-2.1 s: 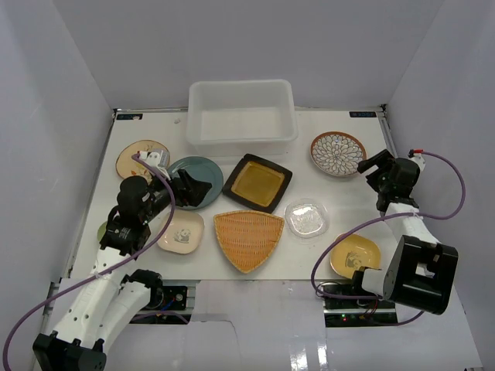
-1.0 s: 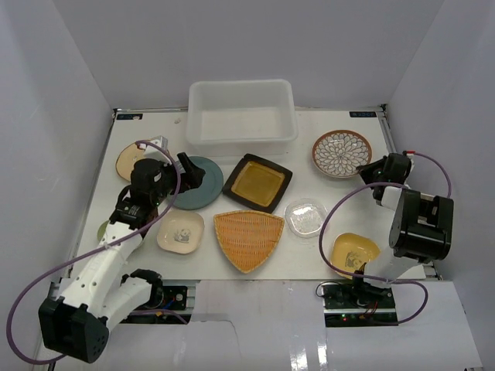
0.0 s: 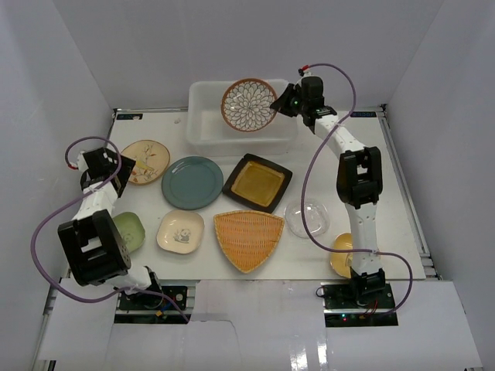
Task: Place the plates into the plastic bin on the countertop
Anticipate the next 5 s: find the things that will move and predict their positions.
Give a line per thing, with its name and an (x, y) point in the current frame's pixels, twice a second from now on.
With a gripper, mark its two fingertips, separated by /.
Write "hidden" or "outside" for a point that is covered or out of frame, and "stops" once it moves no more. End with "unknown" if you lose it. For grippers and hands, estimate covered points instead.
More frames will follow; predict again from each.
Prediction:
flower-patterned plate with brown rim: (250, 105) (242, 127) (243, 130) (243, 130) (243, 130) (243, 130) (243, 130) (243, 130) (245, 130) stops
tan round plate with bird design: (143, 162) (143, 162) (143, 162) (144, 158) (138, 135) (215, 126) (233, 105) (251, 121) (246, 123) (242, 128) (244, 130)
robot's left gripper: (124, 184)/(133, 164) (126, 190)/(134, 172) (129, 182)/(133, 174) (127, 173)/(128, 171) (122, 149)/(123, 148) (193, 136)/(193, 135) (213, 108)/(214, 107) (231, 122)/(232, 121) (224, 124)/(238, 113) (215, 108)/(231, 99) (183, 116)/(202, 108)
robot's right gripper: (271, 106)/(271, 106) (261, 127)/(264, 128) (259, 116)/(276, 120) (259, 116)/(275, 118) (258, 119)/(274, 120) (246, 118)/(260, 118) (263, 127)/(279, 127) (280, 149)/(295, 151) (282, 176)/(294, 181) (276, 178)/(284, 185) (277, 182)/(278, 184)

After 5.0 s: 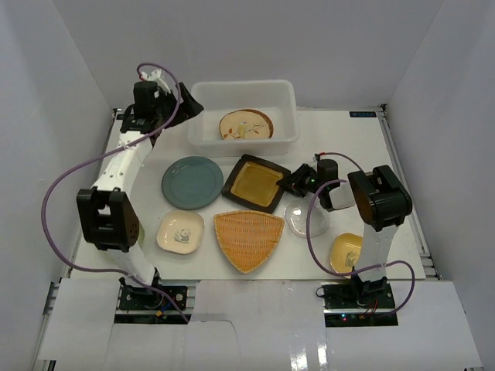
black and amber square plate: (256, 183) (258, 176) (260, 165) (253, 128) (249, 108) (244, 118) (244, 122) (247, 121) stops
teal round plate: (193, 182) (193, 182) (193, 182) (193, 182) (194, 182) (196, 181) (195, 180) (192, 180) (192, 178) (198, 176) (210, 174)
robot's left gripper: (183, 116)/(202, 108) (147, 186)/(165, 172) (154, 199)/(167, 184) (165, 191)/(172, 179) (166, 190)/(171, 182) (168, 189)/(171, 185) (168, 190)/(170, 187) (167, 184)/(168, 183) (164, 175)/(164, 174) (170, 171)/(170, 170) (180, 165)/(180, 164)
robot's right gripper: (277, 182)/(278, 184) (281, 176)/(281, 177) (286, 165)/(287, 166) (278, 123)/(279, 124) (269, 102)/(270, 102) (260, 113)/(263, 116) (253, 118)/(265, 127) (259, 111)/(269, 118) (265, 137)/(274, 141) (263, 146)/(273, 148) (243, 174)/(251, 176)

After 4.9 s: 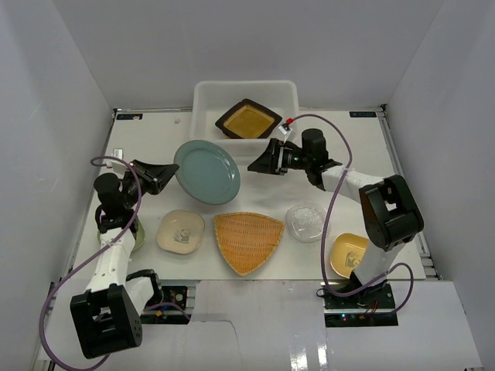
teal round plate: (207, 172) (218, 175) (227, 161) (247, 111) (248, 116) (250, 118) stops
triangular wicker plate: (248, 240) (248, 240) (248, 240) (248, 240) (248, 240) (248, 240) (249, 241) (251, 243) (251, 238) (256, 183) (255, 112)
robot's left gripper: (177, 166)/(177, 165) (186, 165)/(186, 165) (188, 169)/(190, 160) (195, 174)/(203, 166) (214, 191)/(233, 187) (214, 208)/(233, 209) (219, 217)/(233, 218) (219, 230)/(227, 231) (227, 227)/(227, 227) (229, 175)/(229, 175) (230, 112)/(230, 112)
robot's right gripper: (248, 168)/(257, 170) (241, 171)/(242, 172) (250, 148)/(250, 148) (273, 97)/(273, 97) (270, 108)/(271, 108) (264, 104)/(276, 112) (270, 97)/(282, 103) (276, 109)/(288, 115) (272, 142)/(285, 146) (290, 142)/(304, 143) (307, 151)/(307, 151)

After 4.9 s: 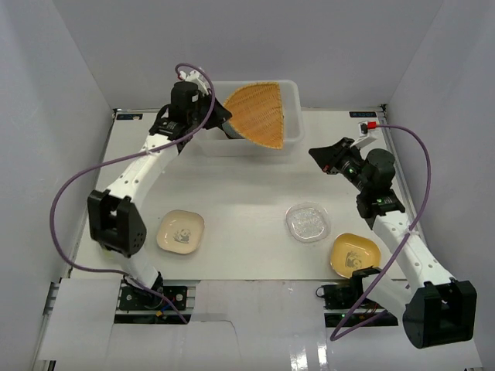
clear glass plate: (308, 222) (308, 222) (308, 222) (306, 218) (304, 213) hidden hidden (251, 111) stops
cream square panda plate: (180, 232) (180, 232) (180, 232) (180, 232) (180, 232) (180, 232) (180, 232) (180, 232) (190, 219) (213, 156) (243, 110)
robot's left gripper: (229, 115)/(230, 114) (228, 106)/(228, 106) (219, 112)/(235, 102) (199, 118)/(218, 109) (185, 194)/(206, 189) (190, 214)/(210, 209) (195, 222)/(217, 219) (193, 230)/(213, 229) (204, 221)/(204, 221) (234, 137)/(234, 137) (262, 105)/(262, 105)
robot's right gripper: (310, 150)/(310, 150) (279, 185)/(289, 183) (284, 222)/(302, 217) (287, 226)/(288, 225) (280, 187)/(280, 187) (234, 111)/(234, 111) (234, 122)/(246, 111) (274, 153)/(291, 147) (304, 222)/(327, 223) (315, 235)/(338, 239) (320, 234)/(344, 239)

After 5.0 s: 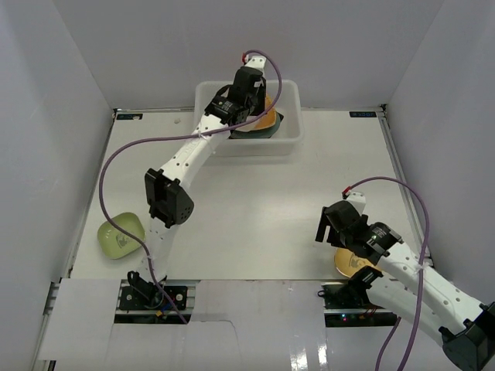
cream square panda plate: (242, 111) (256, 101) (246, 109) stops
yellow square panda plate: (358, 256) (358, 256) (358, 256) (342, 226) (292, 144) (253, 93) (248, 108) stops
green square panda plate: (121, 235) (121, 235) (121, 235) (121, 235) (121, 235) (121, 235) (121, 235) (121, 235) (133, 222) (183, 121) (227, 89)
robot's left gripper: (261, 105)/(261, 105) (272, 105)/(272, 105) (258, 101)/(279, 107) (233, 73)/(260, 76) (181, 178)/(207, 175) (166, 195)/(192, 189) (146, 204)/(171, 194) (128, 218)/(147, 204) (142, 215)/(142, 215) (214, 86)/(214, 86) (248, 92)/(248, 92)
robot's right gripper: (320, 234)/(344, 238) (323, 241)/(346, 246) (330, 249)/(339, 251) (322, 226)/(322, 226) (275, 130)/(275, 130) (233, 108)/(233, 108) (224, 114)/(239, 99) (239, 121)/(260, 107) (247, 134)/(267, 121) (266, 156)/(284, 151) (281, 186)/(283, 185)

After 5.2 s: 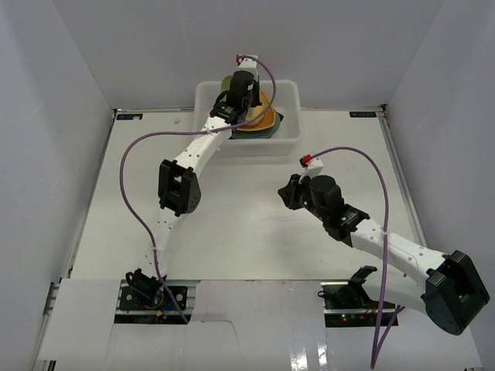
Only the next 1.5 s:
green square panda plate: (239, 93) (246, 107) stops
robot's left gripper: (255, 92)/(255, 92) (250, 90)/(269, 93) (244, 71)/(270, 74) (189, 147)/(215, 152)
robot's right gripper: (279, 190)/(281, 190) (275, 194)/(281, 192) (272, 184)/(292, 179) (324, 160)/(352, 161)

